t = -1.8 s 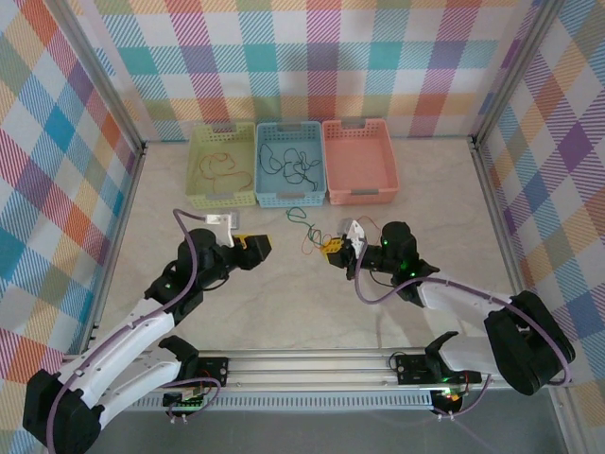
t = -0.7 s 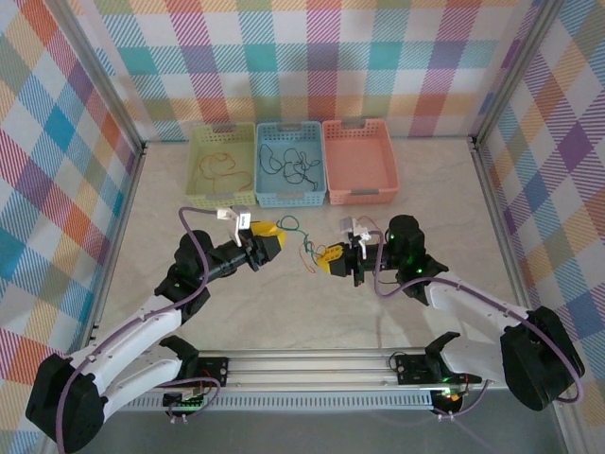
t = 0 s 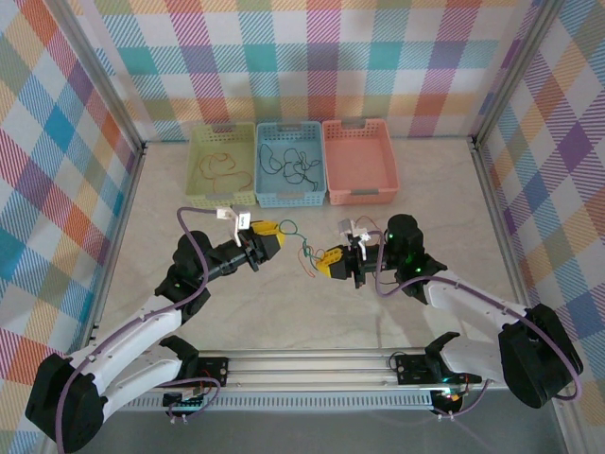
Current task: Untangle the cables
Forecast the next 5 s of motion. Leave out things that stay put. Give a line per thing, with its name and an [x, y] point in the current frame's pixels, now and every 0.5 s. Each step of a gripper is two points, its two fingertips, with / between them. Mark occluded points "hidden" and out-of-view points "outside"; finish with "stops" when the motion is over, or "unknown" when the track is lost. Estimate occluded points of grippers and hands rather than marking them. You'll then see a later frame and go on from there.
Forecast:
green cable: [302, 240] [302, 237] [294, 230] [285, 235] [275, 240] [277, 242] [285, 241] [283, 242] [280, 242] [278, 242] [273, 228]
orange cable: [340, 252] [339, 253] [341, 248] [339, 255] [337, 262] [336, 272] [337, 279] stops
robot's left gripper: [279, 226]/[285, 231] [282, 229]/[282, 230] [257, 221]/[257, 221] [205, 211]/[206, 211] [203, 216]/[203, 216] [215, 215]/[215, 215] [223, 215]/[224, 215] [226, 213]/[227, 214] [226, 214]/[227, 214] [225, 215]/[225, 215] [189, 231]/[189, 231]
robot's right gripper: [318, 265]/[318, 264] [318, 265]/[317, 264] [321, 251]/[322, 250] [327, 242]/[327, 241] [325, 241]/[325, 240] [320, 259]/[327, 244] [321, 261]/[327, 244] [310, 265]/[314, 247] [297, 261]/[300, 251] [298, 258]/[298, 257] [358, 211]/[359, 211]

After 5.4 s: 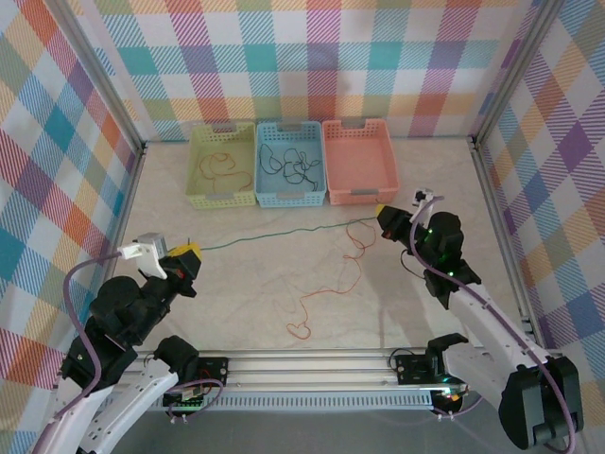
green cable: [285, 233] [256, 264] [273, 246] [272, 232] [274, 227] [276, 224] [287, 205] [308, 161] [335, 117] [355, 149] [361, 153]
robot's left gripper: [195, 243]/[195, 243] [199, 228]/[199, 228] [214, 218]/[215, 218] [215, 217]/[215, 217] [211, 218]/[211, 218] [223, 252]/[223, 252] [236, 255]/[236, 255] [214, 254]/[230, 254] [216, 264]/[232, 264] stops
robot's right gripper: [380, 206]/[381, 206] [372, 206]/[384, 204] [296, 256]/[305, 233] [268, 251]/[274, 235] [272, 242]/[272, 241] [281, 210]/[282, 210] [276, 195]/[277, 195] [320, 152]/[321, 152] [346, 112]/[347, 113] [358, 125]/[359, 126] [371, 133]/[378, 137]

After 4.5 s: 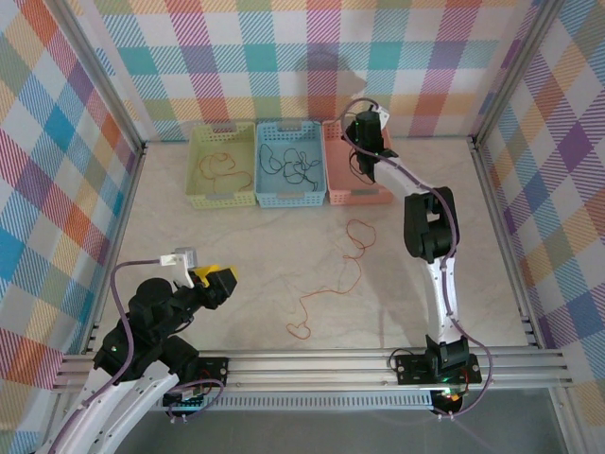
orange cable: [337, 279] [337, 279] [337, 279] [337, 279] [337, 279] [337, 279] [337, 279] [331, 274] [312, 246] [270, 240] [243, 194]
robot's left gripper: [219, 266]/[235, 267] [220, 265]/[236, 266] [221, 265]/[237, 266] [237, 265]/[253, 264] [254, 271]/[270, 267] [274, 281]/[293, 280] [291, 303]/[308, 305] [303, 291]/[303, 291] [282, 217]/[282, 217] [267, 197]/[267, 197] [249, 184]/[249, 184]
robot's right gripper: [358, 125]/[359, 126] [371, 133]/[378, 138] [364, 134]/[377, 141] [347, 168]/[362, 170] [336, 218]/[350, 217] [335, 222]/[350, 220] [336, 221]/[352, 219] [337, 221]/[353, 218] [321, 231]/[336, 216] [292, 257]/[294, 230] [281, 272]/[279, 246]

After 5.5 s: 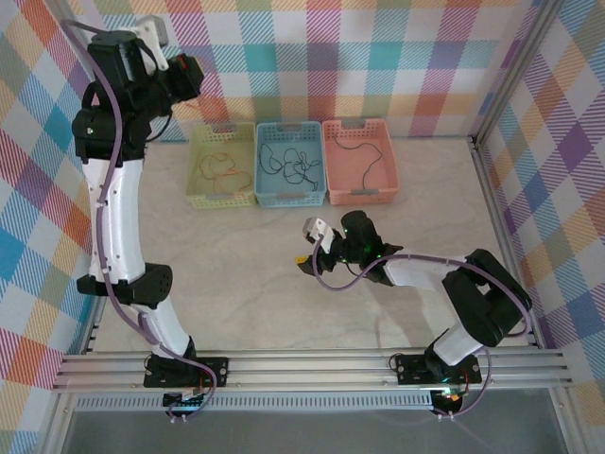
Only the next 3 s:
orange cable: [216, 149] [230, 166] [229, 172] stops
robot's left gripper: [195, 66]/[195, 66] [195, 71]/[195, 71] [209, 150]/[225, 141] [173, 197]/[206, 185] [188, 236]/[220, 232] [196, 225]/[228, 224] [194, 226]/[225, 225]
robot's right gripper: [296, 259]/[305, 238] [296, 262]/[305, 242] [295, 259]/[305, 239] [319, 230]/[340, 212] [393, 222]/[425, 219] [408, 220]/[439, 223] [406, 216]/[437, 218]

